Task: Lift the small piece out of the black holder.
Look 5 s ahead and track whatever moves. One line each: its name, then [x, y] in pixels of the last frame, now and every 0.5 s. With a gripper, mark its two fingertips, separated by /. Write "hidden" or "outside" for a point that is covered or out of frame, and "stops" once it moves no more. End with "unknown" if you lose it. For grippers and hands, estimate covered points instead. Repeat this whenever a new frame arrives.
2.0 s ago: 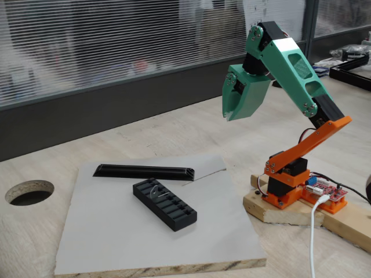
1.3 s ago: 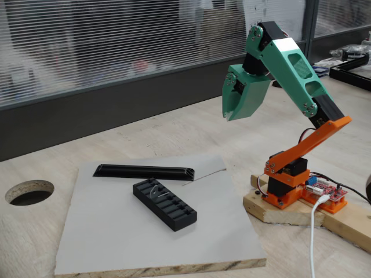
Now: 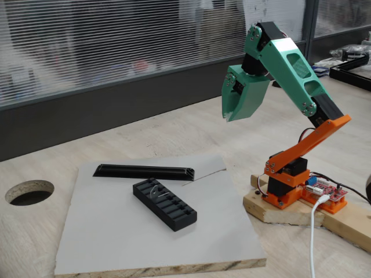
gripper: [245, 126]/[247, 127] [223, 130]/[224, 132] [175, 160]/[177, 161] [171, 176]/[172, 178] [172, 179]/[174, 182] [170, 178]/[186, 198] [150, 198]/[169, 220] [153, 199]/[169, 220] [154, 198]/[169, 220] [154, 198]/[169, 220] [161, 203]/[175, 220]

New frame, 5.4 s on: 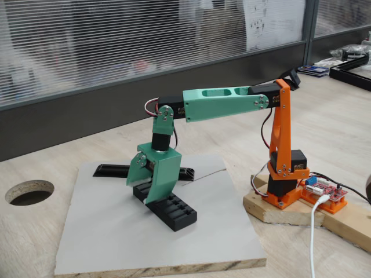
gripper: [161, 204]/[175, 221] [152, 205]/[161, 217] [152, 205]/[160, 216] [154, 211]/[163, 221] [154, 209]/[162, 220] [161, 201]/[170, 211] [154, 195]/[161, 205] [153, 195]/[160, 205] [156, 202]/[162, 211] [156, 202]/[163, 212] [153, 196]/[160, 206]

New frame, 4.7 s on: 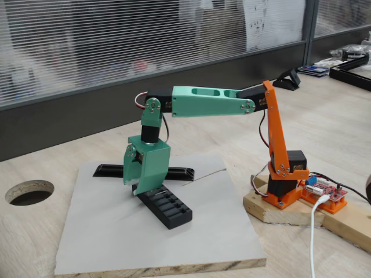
small metal bracket: [156, 192] [156, 192] [156, 192] [156, 192] [156, 193] [157, 193] [156, 177] [155, 150] [153, 124] [157, 115] [160, 107]
gripper: [153, 196]/[160, 206] [153, 196]/[160, 206] [153, 196]/[160, 206] [154, 199]/[161, 209] [155, 198]/[156, 200] [155, 198]/[155, 198] [149, 182]/[149, 182] [146, 156]/[146, 156] [150, 125]/[150, 125] [156, 109]/[156, 109] [157, 105]/[157, 105]

